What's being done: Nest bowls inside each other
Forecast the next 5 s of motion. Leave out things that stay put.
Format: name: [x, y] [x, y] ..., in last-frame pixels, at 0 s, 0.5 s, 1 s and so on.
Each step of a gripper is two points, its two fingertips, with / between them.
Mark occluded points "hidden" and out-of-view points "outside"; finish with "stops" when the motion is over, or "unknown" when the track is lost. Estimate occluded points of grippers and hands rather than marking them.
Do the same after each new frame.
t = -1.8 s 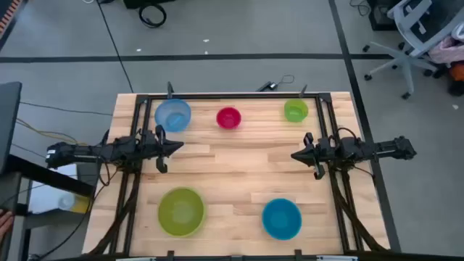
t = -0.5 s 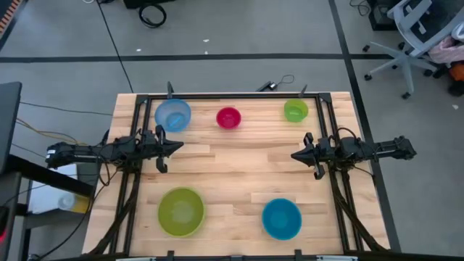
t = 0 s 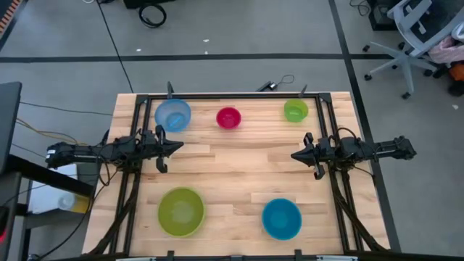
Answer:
translucent blue bowl: [173, 115] [173, 115] [173, 115] [173, 115] [173, 115] [173, 115] [173, 115] [179, 113] [184, 123] [178, 181] [176, 206]
robot's left gripper: [183, 144]/[183, 144] [183, 144]/[183, 144] [182, 142]/[182, 142] [180, 136]/[180, 136] [176, 135]/[178, 137] [173, 123]/[178, 130] [180, 126]/[182, 131] [186, 129]/[186, 130] [185, 145]/[185, 145] [173, 216]/[173, 216] [172, 223]/[171, 224]
robot's right gripper: [292, 156]/[291, 156] [292, 156]/[291, 156] [292, 156]/[291, 156] [301, 128]/[301, 128] [289, 132]/[289, 132] [275, 127]/[275, 126] [259, 121]/[260, 120] [245, 119]/[249, 118] [240, 110]/[244, 109] [244, 110]/[248, 108] [244, 125]/[248, 122]

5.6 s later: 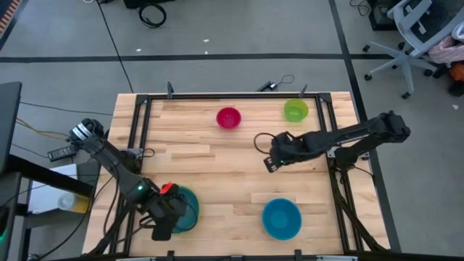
teal bowl: [281, 219] [281, 219] [281, 219] [260, 181] [243, 160] [229, 162] [186, 185] [177, 210] stops
robot's left gripper: [179, 211]/[176, 225] [192, 178]/[193, 191] [206, 173]/[208, 185] [228, 164]/[231, 176] [230, 144]/[235, 155] [225, 144]/[225, 145] [179, 168]/[179, 168] [179, 192]/[180, 193] [177, 190]/[178, 194] [174, 175]/[178, 186] [179, 157]/[184, 165]
robot's right gripper: [273, 160]/[278, 158] [288, 194]/[292, 189] [288, 208]/[292, 203] [274, 171]/[274, 171] [258, 152]/[258, 151] [253, 149]/[256, 146] [256, 121]/[262, 118] [256, 117]/[262, 114] [266, 114]/[272, 111] [279, 113]/[285, 111] [279, 117]/[279, 117]

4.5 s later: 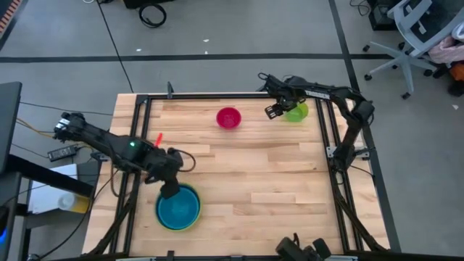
small lime green bowl: [296, 110] [289, 110] [274, 121] [259, 131] [244, 141] [235, 144] [194, 175] [169, 204] [176, 206] stops
small pink bowl: [228, 118] [228, 118] [228, 118] [228, 118] [228, 118] [228, 118] [228, 118] [228, 118] [228, 118] [231, 119] [224, 127]
robot's left gripper: [174, 175]/[178, 186] [179, 157]/[184, 165] [203, 122]/[208, 127] [229, 125]/[234, 131] [234, 131]/[239, 137] [228, 134]/[228, 134] [195, 161]/[195, 161] [169, 190]/[169, 191] [175, 196]/[176, 202] [168, 180]/[172, 189] [185, 146]/[190, 151]
robot's right gripper: [279, 113]/[285, 111] [279, 117]/[279, 117] [260, 140]/[261, 140] [250, 152]/[250, 152] [247, 156]/[247, 155] [247, 153]/[248, 148] [254, 110]/[258, 106] [245, 120]/[249, 118] [240, 116]/[244, 116] [236, 121]/[240, 120] [231, 121]/[231, 121]

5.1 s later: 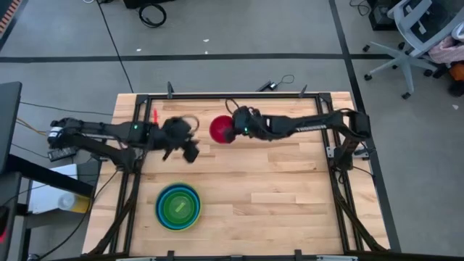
small pink bowl: [223, 129] [221, 135] [208, 148] [180, 187] [179, 207] stops
robot's left gripper: [194, 136]/[198, 142] [213, 124]/[216, 131] [209, 131]/[209, 132] [174, 184]/[173, 184] [178, 196]/[178, 199] [176, 183]/[177, 193] [206, 148]/[207, 156] [192, 141]/[192, 142] [187, 148]/[187, 148] [180, 148]/[180, 148] [174, 147]/[174, 147]
robot's right gripper: [230, 121]/[230, 121] [230, 126]/[230, 125] [225, 133]/[228, 130] [243, 120]/[249, 115] [244, 122]/[250, 117] [245, 125]/[251, 120] [258, 139]/[258, 135] [279, 161]/[279, 161] [285, 145]/[285, 145] [284, 143]/[284, 142] [294, 142]/[294, 142]

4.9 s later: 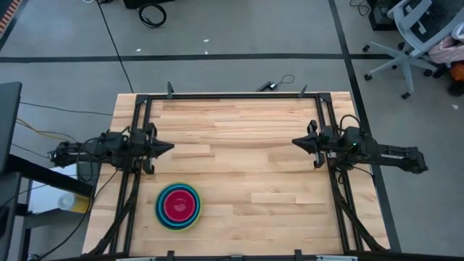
robot's left gripper: [174, 146]/[174, 146] [175, 149]/[175, 149] [180, 150]/[180, 150] stops
robot's right gripper: [292, 141]/[292, 141] [292, 146]/[292, 146] [290, 150]/[290, 150] stops

